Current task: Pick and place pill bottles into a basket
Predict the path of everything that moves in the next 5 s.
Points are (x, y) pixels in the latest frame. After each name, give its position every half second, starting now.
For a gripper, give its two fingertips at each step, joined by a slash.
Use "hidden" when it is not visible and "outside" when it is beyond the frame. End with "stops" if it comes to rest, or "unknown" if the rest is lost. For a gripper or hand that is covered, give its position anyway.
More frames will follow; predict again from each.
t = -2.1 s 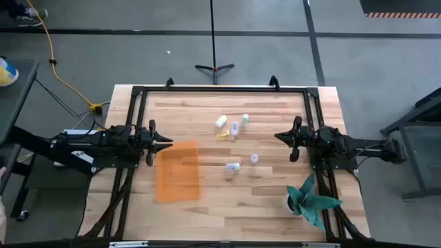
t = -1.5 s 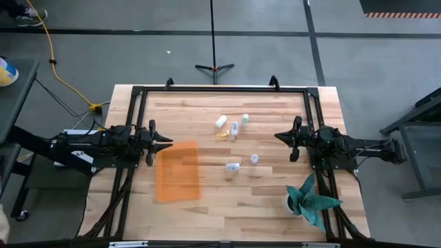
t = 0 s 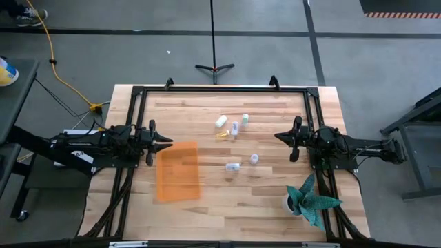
white pill bottle: (254, 159) (254, 159) (254, 159) (254, 159) (254, 159) (254, 159) (254, 159) (254, 159) (254, 159) (255, 158) (242, 152)
robot's right gripper: (274, 135)/(274, 135) (274, 135)/(274, 135) (274, 135)/(274, 135) (274, 135)/(274, 135) (275, 134)/(275, 134) (271, 138)/(272, 129) (258, 153)/(257, 142) (254, 160)/(253, 149) (253, 162)/(251, 152) (252, 162)/(251, 154) (241, 154)/(240, 148)

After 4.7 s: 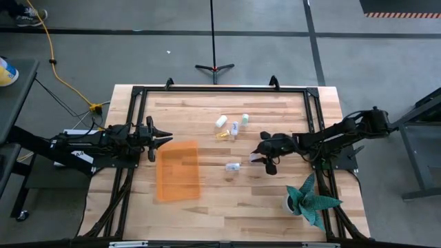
white pill bottle: (255, 158) (234, 147) (198, 147) (196, 151) (194, 154) (192, 157) stops
grey-capped pill bottle: (233, 167) (233, 167) (233, 167) (233, 167) (233, 167) (233, 167) (233, 167) (233, 167) (233, 167) (233, 167) (221, 168)
robot's right gripper: (251, 160)/(250, 155) (230, 150)/(230, 144) (197, 151)/(195, 145) (190, 157)/(189, 151) (191, 161)/(189, 154) (188, 158)/(186, 150) (217, 157)/(214, 149) (238, 169)/(236, 162) (233, 169)/(231, 162) (228, 171)/(226, 163) (227, 169)/(225, 163)

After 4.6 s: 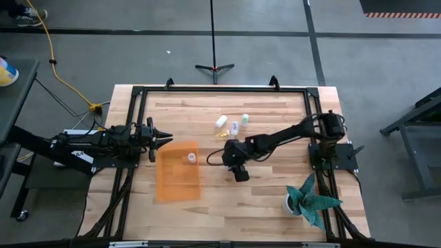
white pill bottle: (192, 158) (192, 158) (192, 158) (192, 158) (192, 159) (188, 160) (184, 160) stops
grey-capped pill bottle: (233, 167) (218, 168) (203, 169) (188, 170) (187, 173) (186, 177) (186, 181) stops
robot's right gripper: (228, 170)/(226, 163) (223, 168)/(222, 163) (196, 165)/(195, 158) (186, 174)/(185, 168) (186, 176)/(184, 170) (183, 182)/(180, 173) (182, 175)/(179, 164) (212, 140)/(212, 129) (223, 138)/(222, 127) (227, 137)/(226, 127) (224, 139)/(222, 129)

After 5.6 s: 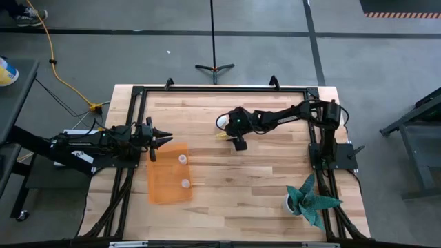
amber pill bottle: (223, 134) (223, 134) (223, 134) (223, 135) (210, 147) (196, 154) hidden hidden hidden hidden hidden
robot's right gripper: (226, 140)/(224, 130) (228, 137)/(226, 127) (227, 136)/(226, 131) (226, 135)/(225, 131) (214, 147)/(212, 143) (201, 152)/(199, 149) (191, 156)/(188, 155) (189, 162)/(185, 163) stops

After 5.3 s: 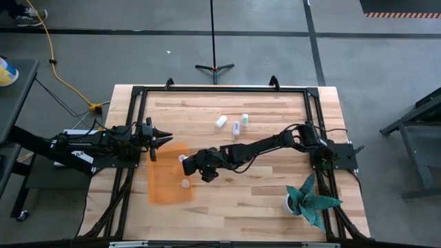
robot's right gripper: (189, 159)/(185, 161) (189, 159)/(184, 161) (193, 142)/(189, 138) (209, 125)/(209, 124) (238, 101)/(239, 100) (242, 108)/(250, 103) (242, 115)/(250, 111) (241, 117)/(249, 115) (242, 115)/(250, 113) (248, 114)/(257, 113) (250, 119)/(258, 119)

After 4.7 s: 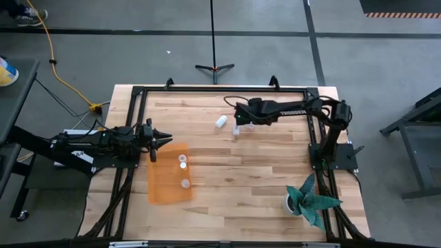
green-labelled pill bottle: (250, 125) (251, 125) hidden (252, 124) (252, 124) (250, 122) (233, 130) (211, 140) (190, 149) (185, 144) (181, 139)
robot's left gripper: (171, 135)/(172, 140) (171, 136)/(172, 140) (171, 136)/(172, 140) (171, 136)/(172, 140) (171, 136)/(172, 140) (171, 136)/(172, 140) (171, 136)/(172, 140) (171, 136)/(172, 140) (171, 135)/(172, 139) (172, 144)/(170, 151) (171, 134)/(168, 147)
robot's right gripper: (250, 117)/(259, 116) (248, 120)/(256, 120) (248, 120)/(256, 120) (251, 116)/(257, 116) (250, 117)/(256, 117) (249, 116)/(254, 116) (229, 113)/(234, 111) (195, 129)/(199, 125) (184, 149)/(185, 144) (174, 143)/(175, 137) (175, 139)/(176, 133)

